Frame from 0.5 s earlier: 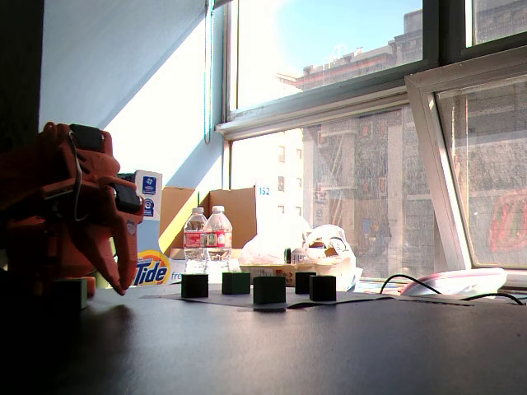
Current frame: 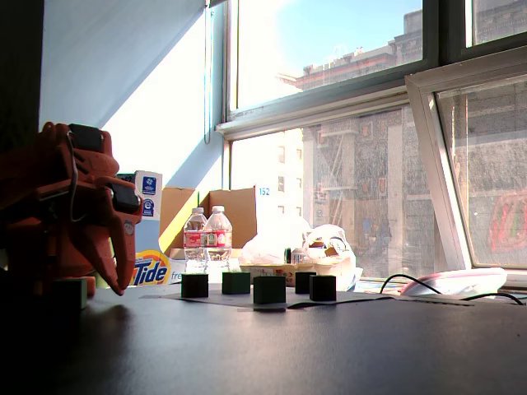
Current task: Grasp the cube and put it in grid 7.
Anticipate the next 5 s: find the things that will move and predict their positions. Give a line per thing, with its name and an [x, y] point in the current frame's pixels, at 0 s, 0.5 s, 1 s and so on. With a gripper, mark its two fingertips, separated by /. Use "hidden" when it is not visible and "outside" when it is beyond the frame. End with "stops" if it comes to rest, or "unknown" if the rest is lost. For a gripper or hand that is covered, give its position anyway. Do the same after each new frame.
green cube: [69, 294] [69, 294] [69, 294] [69, 294] [69, 294] [69, 294] [69, 294] [71, 281] [137, 215] [255, 176] [282, 239]
orange robot gripper: [121, 295]/[124, 289] [123, 293]/[126, 288] [126, 292]/[129, 287] [101, 289]/[128, 280] [70, 285]/[125, 271] [39, 281]/[123, 263] [36, 290]/[105, 275] [49, 281]/[90, 274] [120, 209]/[153, 206] [244, 170]/[263, 167] [277, 234]/[290, 231]

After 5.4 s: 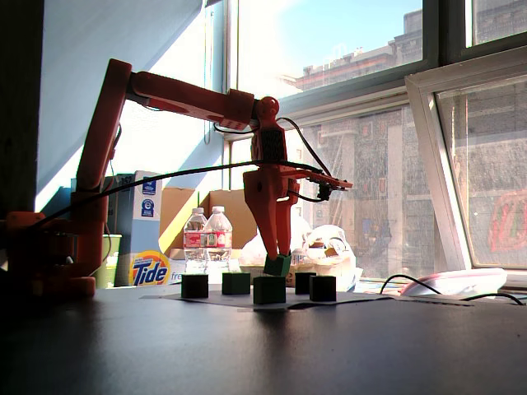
green cube: [277, 265] [273, 272] [270, 277] [268, 281] stops
orange robot gripper: [273, 261]/[285, 258] [269, 267]/[282, 263] [278, 233]/[294, 229] [287, 166]/[308, 160] [171, 93]/[175, 86] [134, 221]/[137, 214] [143, 251]/[146, 245] [151, 265]/[155, 258] [149, 268]/[153, 261] [146, 270]/[148, 263] [145, 270]/[147, 263]

